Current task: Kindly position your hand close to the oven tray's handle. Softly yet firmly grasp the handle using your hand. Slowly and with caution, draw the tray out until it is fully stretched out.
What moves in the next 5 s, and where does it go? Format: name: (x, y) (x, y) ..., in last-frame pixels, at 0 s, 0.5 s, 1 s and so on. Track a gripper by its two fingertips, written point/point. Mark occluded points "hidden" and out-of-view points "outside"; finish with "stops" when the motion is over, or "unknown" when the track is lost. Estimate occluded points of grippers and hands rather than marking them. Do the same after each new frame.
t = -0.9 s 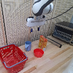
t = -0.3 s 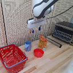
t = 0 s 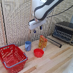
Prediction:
gripper: (41, 29)/(36, 32) (44, 28)/(39, 31) (49, 26)/(44, 30) (55, 25)/(50, 30) (58, 26)/(54, 31) (57, 28)/(53, 32) (59, 30)/(55, 34) (61, 32)/(57, 35) (62, 32)/(58, 36) (62, 33)/(58, 36) (62, 33)/(60, 34)

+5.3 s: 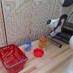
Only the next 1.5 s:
dark metal oven tray: (66, 33) (65, 33) (63, 34) (62, 35)
gripper: (61, 33)/(61, 33) (60, 33)/(60, 33) (57, 34)/(57, 34) (55, 34)/(54, 35)

